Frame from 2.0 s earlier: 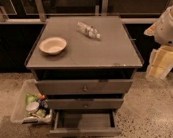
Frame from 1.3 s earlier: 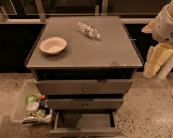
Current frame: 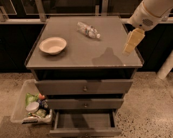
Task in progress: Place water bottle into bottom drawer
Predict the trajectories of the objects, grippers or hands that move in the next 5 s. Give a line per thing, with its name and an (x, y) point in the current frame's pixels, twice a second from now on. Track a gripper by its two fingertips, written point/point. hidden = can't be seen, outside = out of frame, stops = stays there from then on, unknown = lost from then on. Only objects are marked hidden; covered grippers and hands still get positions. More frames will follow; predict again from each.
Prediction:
yellow-fingered robot gripper: (125, 55)/(125, 50) (124, 41)/(124, 37) (121, 34)/(121, 30) (117, 31)/(117, 28) (110, 33)/(111, 29) (103, 34)/(104, 30) (98, 36)/(99, 31) (93, 36)/(96, 31) (90, 36)/(93, 31) (88, 37)/(91, 31) (87, 37)/(90, 31)

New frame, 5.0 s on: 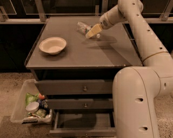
clear plastic water bottle: (88, 30) (88, 30) (87, 30) (86, 31) (85, 30) (88, 29) (97, 26) (105, 14) (105, 10) (104, 10) (105, 18)
yellow-fingered robot gripper: (87, 37)/(90, 31) (86, 38)/(90, 32) (87, 39)/(91, 32) (88, 40)/(92, 32) (89, 39)/(92, 32) (92, 37)/(95, 31) (101, 34)/(104, 27) (108, 25)/(113, 17) (108, 22)/(113, 15) (107, 23)/(113, 16) (107, 33)/(114, 25)

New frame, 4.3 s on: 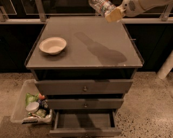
clear plastic water bottle: (104, 8) (105, 16) (105, 23) (102, 33) (96, 52) (99, 75) (98, 84) (100, 88) (105, 101) (107, 104) (109, 108)
yellow-fingered robot gripper: (107, 20)/(113, 13) (107, 30)/(114, 22) (108, 40)/(115, 32) (106, 50)/(114, 42) (100, 70)/(109, 61) (102, 94)/(112, 86) (102, 103)/(112, 95) (102, 107)/(112, 99) (106, 118)/(115, 112) (107, 120)/(115, 116) (107, 122)/(115, 119)

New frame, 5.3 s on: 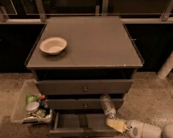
clear plastic water bottle: (109, 110) (109, 113) (108, 117) (107, 119) (103, 122) (100, 122) (99, 122) (97, 120) (95, 119) stops
yellow-fingered robot gripper: (107, 122)/(115, 120) (107, 125)/(113, 123) (106, 127)/(112, 125) (105, 128)/(110, 126) (100, 129)/(105, 127) (98, 129)/(103, 127) (97, 129)/(102, 126) (95, 126)/(99, 124) (94, 124)/(98, 121) (93, 123)/(97, 120) (94, 121)/(98, 118)

